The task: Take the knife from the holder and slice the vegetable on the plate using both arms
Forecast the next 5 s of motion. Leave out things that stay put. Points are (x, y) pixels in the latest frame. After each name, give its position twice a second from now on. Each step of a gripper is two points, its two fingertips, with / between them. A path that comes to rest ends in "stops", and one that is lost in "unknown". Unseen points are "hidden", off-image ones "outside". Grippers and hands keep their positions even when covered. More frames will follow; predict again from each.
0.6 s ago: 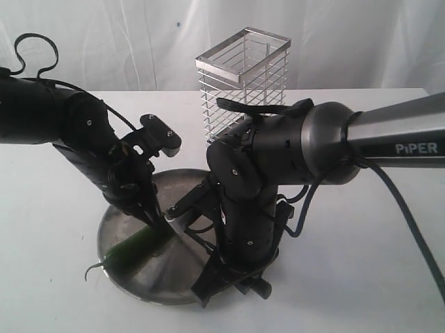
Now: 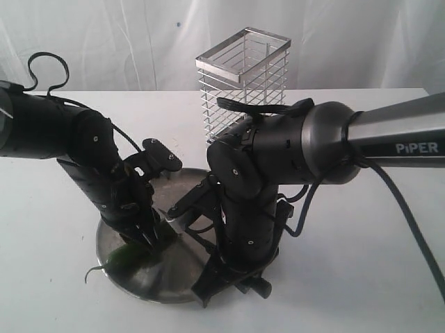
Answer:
black knife: (212, 251) (209, 251) (206, 252) (204, 252) (214, 225) (187, 230) stops
cucumber slice: hidden hidden (180, 228) (180, 227) (186, 219) (187, 214) stops
robot's left gripper: (140, 230)/(155, 245) (146, 236)/(162, 250) (149, 215)/(165, 229) (149, 215)/(166, 229) (141, 191)/(159, 205) (127, 206)/(146, 220) (86, 179)/(88, 181) outside stops
robot's right gripper: (238, 293)/(247, 283) (235, 291)/(244, 281) (231, 290)/(240, 280) (230, 294)/(239, 284) (238, 266)/(247, 256) (193, 266)/(208, 257) (207, 190)/(210, 189) (317, 186)/(317, 186) (414, 167)/(414, 167) (435, 260)/(435, 260) (435, 267)/(435, 267)

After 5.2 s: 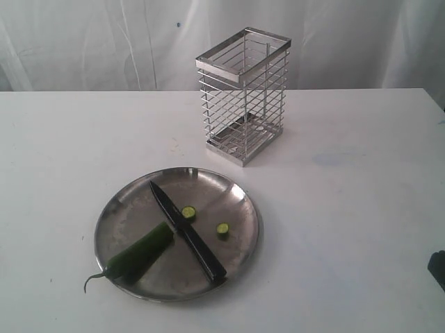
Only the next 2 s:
robot's left gripper: outside outside outside/(2, 295) stops

